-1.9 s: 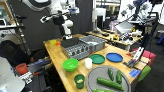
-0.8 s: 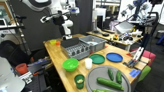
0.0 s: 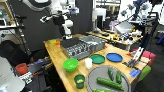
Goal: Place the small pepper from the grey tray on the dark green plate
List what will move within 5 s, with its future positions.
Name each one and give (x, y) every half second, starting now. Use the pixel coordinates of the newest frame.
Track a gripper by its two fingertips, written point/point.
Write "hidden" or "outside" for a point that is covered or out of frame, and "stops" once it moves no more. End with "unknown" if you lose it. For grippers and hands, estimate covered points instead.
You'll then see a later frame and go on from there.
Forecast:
gripper: (65, 40)/(64, 37) (65, 40)/(64, 37) (65, 40)/(65, 37) (66, 41)/(69, 37) (66, 41)/(70, 37) (72, 45)/(78, 41) (81, 49)/(88, 44) (81, 49)/(88, 44) (87, 52)/(95, 48) (95, 57)/(104, 53) (95, 57)/(104, 53)

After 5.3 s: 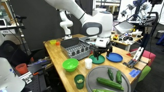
small dark green pepper: (111, 74) (111, 74) (111, 74) (111, 74) (111, 74) (111, 75) (111, 74) (114, 65) (108, 55) (101, 52) (97, 55)
gripper: (98, 60)/(107, 57) (103, 66)/(112, 63) (106, 70)/(115, 67) (106, 72)/(115, 69) (105, 75)/(114, 73) (107, 74)/(111, 73) (108, 74)/(111, 73) (111, 66)/(114, 64) (106, 54)/(107, 53) (98, 52)/(99, 51) (94, 56)/(95, 55)

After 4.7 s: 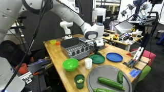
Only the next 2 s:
small dark green pepper: (98, 54) (96, 56) (97, 58) stops
gripper: (95, 54)/(97, 53) (94, 57)/(95, 56) (95, 59)/(96, 58) (96, 60)/(98, 56) (97, 58)/(99, 54)

